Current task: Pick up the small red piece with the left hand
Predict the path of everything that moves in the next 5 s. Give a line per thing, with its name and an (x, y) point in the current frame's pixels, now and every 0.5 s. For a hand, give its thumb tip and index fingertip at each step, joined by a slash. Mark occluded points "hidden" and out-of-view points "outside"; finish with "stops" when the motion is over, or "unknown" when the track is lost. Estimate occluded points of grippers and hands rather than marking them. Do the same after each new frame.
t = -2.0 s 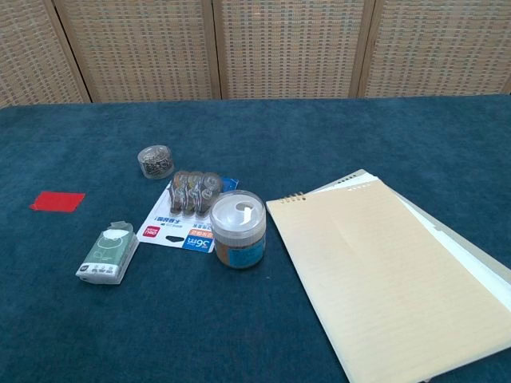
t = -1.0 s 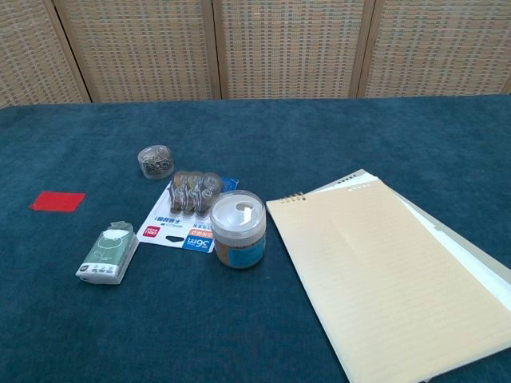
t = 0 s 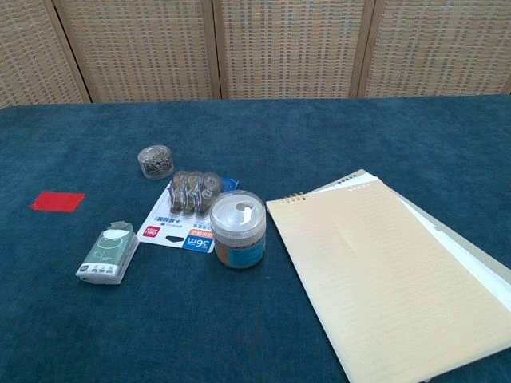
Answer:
left robot hand: outside outside outside outside (0, 197)/(4, 124) (4, 204)/(34, 135) (19, 208)/(55, 142) (23, 209)/(61, 144) (29, 210)/(66, 146) (37, 205)/(72, 143) (46, 195)/(79, 132)

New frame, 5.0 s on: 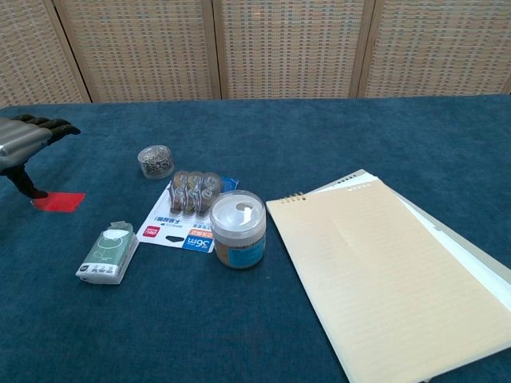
left robot hand: (46, 195)/(79, 132) (46, 188)/(77, 124) (16, 192)/(38, 155) (6, 202)/(22, 177) (20, 209)/(34, 189) (27, 207)/(38, 191) (30, 207)/(37, 195) (33, 207)/(38, 198) (35, 208)/(38, 201) (35, 207)/(34, 202) (35, 205)/(33, 201)

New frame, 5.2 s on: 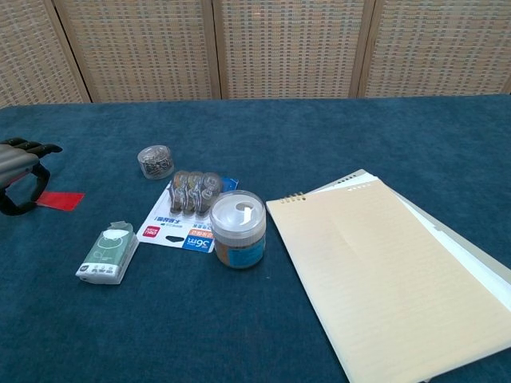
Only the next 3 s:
small red tape piece: (60, 200) (61, 200) (72, 196) (101, 177) (76, 152) (0, 147) hidden
left robot hand: (35, 204)/(33, 200) (40, 199)/(38, 195) (63, 189)/(62, 185) (95, 169)/(95, 164) (109, 144)/(108, 140) outside outside

